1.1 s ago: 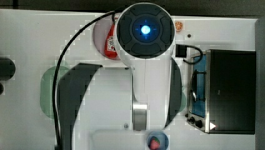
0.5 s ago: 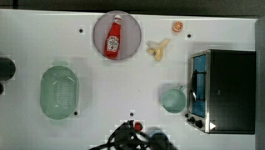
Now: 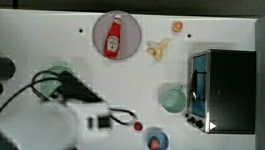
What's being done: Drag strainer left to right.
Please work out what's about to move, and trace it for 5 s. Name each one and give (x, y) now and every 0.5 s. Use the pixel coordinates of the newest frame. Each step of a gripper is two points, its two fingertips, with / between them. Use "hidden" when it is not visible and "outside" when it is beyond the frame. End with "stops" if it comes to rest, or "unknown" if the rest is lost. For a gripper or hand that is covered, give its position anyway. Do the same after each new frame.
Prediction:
green oval strainer: (59, 93) (59, 93) (59, 93) (59, 93) (60, 93) (67, 91) (74, 89) (88, 93) (103, 92) (117, 91) (134, 90)
gripper: (100, 113)/(77, 92) (65, 111)/(50, 95) (58, 108)/(50, 90) (68, 101)/(65, 84) (72, 101)/(71, 84) (82, 99)/(82, 82) (86, 94)/(88, 77) (102, 101)/(103, 85) (115, 99)/(116, 82) (129, 96)/(129, 80) (144, 96)/(145, 80)

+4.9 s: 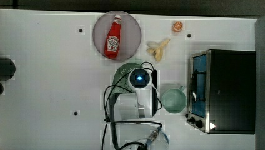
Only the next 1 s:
green oval strainer: (131, 90) (142, 92) (146, 92)
gripper: (141, 96)/(141, 80) (153, 98)/(153, 82) (157, 98)/(156, 81)

